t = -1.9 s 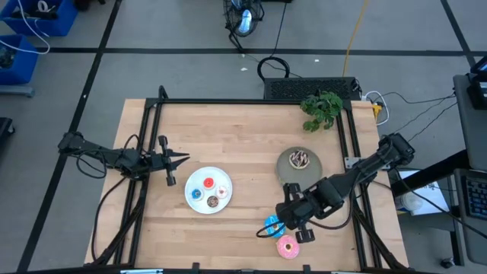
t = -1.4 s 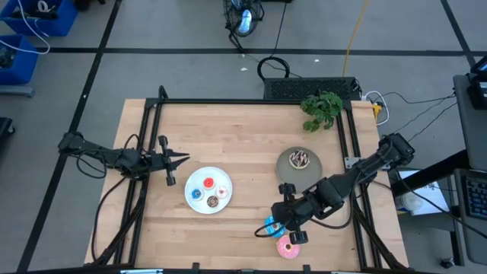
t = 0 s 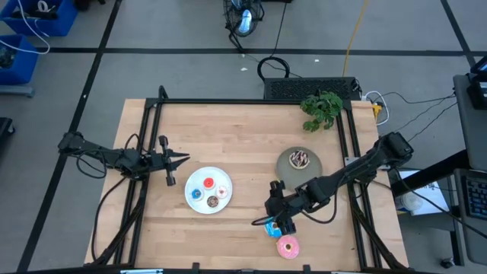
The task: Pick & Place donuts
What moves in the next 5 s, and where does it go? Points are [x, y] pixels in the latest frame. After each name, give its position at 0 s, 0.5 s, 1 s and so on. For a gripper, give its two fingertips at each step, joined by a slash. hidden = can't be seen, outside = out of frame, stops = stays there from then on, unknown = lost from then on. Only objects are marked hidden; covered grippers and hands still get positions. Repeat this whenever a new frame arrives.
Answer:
blue donut: [275, 226] [275, 226] [275, 226] [277, 225] [276, 218] [281, 201] [286, 195] [287, 173] [288, 173] stops
robot's right gripper: [268, 220]/[265, 203] [272, 225]/[269, 209] [273, 225]/[269, 211] [274, 224]/[272, 218] [273, 213]/[273, 211] [281, 195]/[281, 194] [286, 193]/[286, 192] [287, 167]/[287, 167] [286, 169]/[287, 169] [288, 169]/[288, 168] [290, 171]/[292, 165]

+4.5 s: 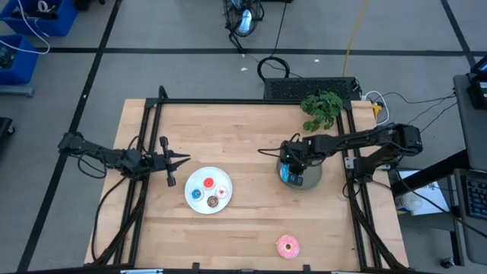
robot's right gripper: [288, 169]/[288, 168] [290, 171]/[292, 165] [290, 172]/[293, 160] [288, 167]/[291, 152] [290, 190]/[290, 177] [295, 220]/[295, 217] [285, 227]/[285, 227] [282, 227]/[282, 226] [287, 241]/[285, 231] [286, 245]/[283, 229] [287, 248]/[283, 232]

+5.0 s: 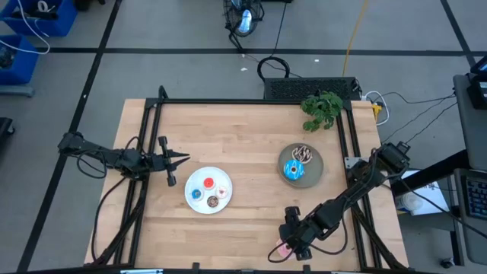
pink donut: [288, 247] [291, 241] [294, 236] [303, 199] [310, 172] [313, 169] [314, 169] [314, 169] [313, 170] stops
robot's right gripper: [287, 248]/[283, 232] [286, 248]/[283, 233] [286, 241]/[286, 239] [301, 192]/[301, 192] [315, 171]/[315, 170] [315, 166]/[315, 166] [315, 166]/[315, 165] [315, 163]/[315, 162] [314, 165]/[315, 165] [313, 167]/[314, 164] [311, 170]/[316, 160]

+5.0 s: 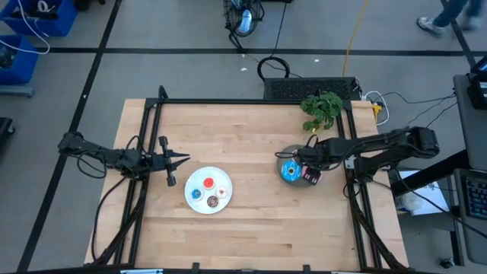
robot's right gripper: [311, 170]/[316, 160] [310, 167]/[316, 157] [310, 143]/[315, 134] [301, 144]/[301, 144] [307, 153]/[307, 153] [313, 153]/[313, 153] [307, 158]/[307, 158] stops

